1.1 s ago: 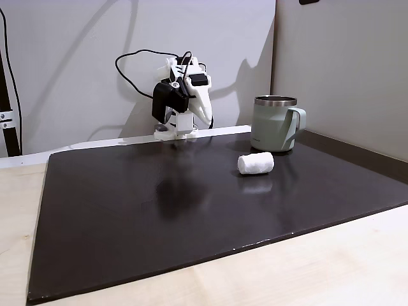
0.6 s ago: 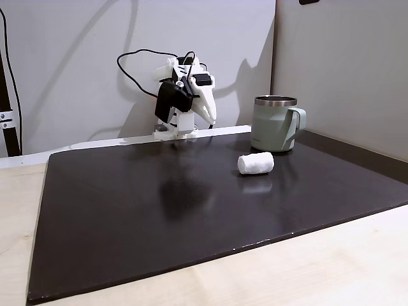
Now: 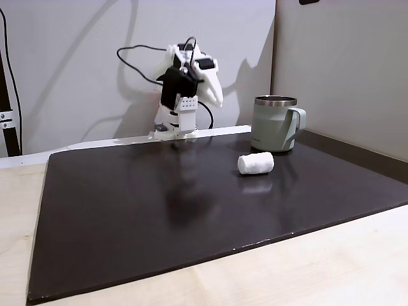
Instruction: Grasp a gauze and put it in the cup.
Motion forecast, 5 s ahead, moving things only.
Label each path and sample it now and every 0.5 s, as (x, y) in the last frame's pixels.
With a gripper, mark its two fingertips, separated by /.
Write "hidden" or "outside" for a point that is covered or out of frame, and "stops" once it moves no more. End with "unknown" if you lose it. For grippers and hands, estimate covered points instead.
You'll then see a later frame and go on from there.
white gauze roll: (256, 163) (256, 163) (256, 163) (256, 163) (255, 162) (254, 160) (264, 123) (280, 84) (280, 75) (270, 85) (270, 90)
white robot gripper: (222, 104)/(219, 107) (243, 95)/(237, 102) (254, 114)/(247, 118) (259, 145)/(252, 143) (258, 159)/(252, 154) (257, 167)/(252, 161) (266, 130)/(260, 127) (285, 88)/(275, 88) (288, 79)/(276, 80) (277, 89)/(264, 89) (283, 89)/(263, 89)

